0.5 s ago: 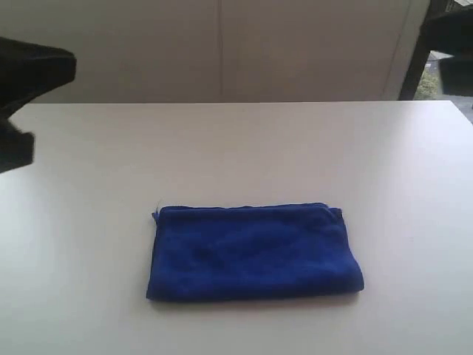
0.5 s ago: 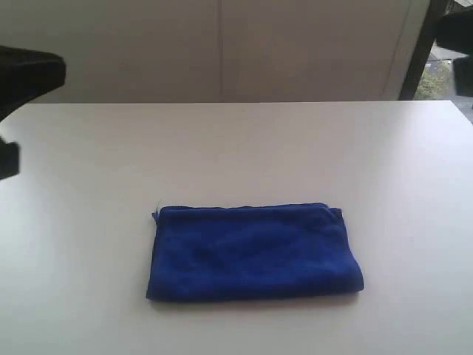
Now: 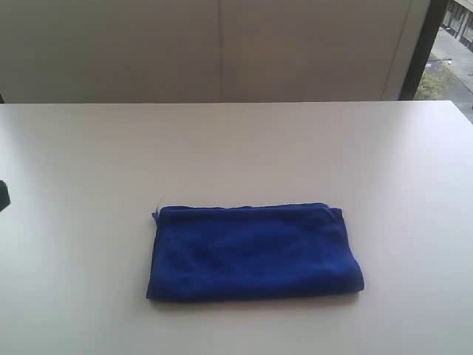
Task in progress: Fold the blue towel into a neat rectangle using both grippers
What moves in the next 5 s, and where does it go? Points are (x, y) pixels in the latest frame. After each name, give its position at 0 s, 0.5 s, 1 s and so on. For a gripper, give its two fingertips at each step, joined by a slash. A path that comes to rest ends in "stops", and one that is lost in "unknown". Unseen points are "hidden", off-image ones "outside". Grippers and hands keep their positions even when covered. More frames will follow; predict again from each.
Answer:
robot's left gripper: outside/(2, 191) outside/(2, 202) outside/(2, 202) outside outside outside outside stops
robot's right gripper: outside (462, 144)/(463, 144) stops

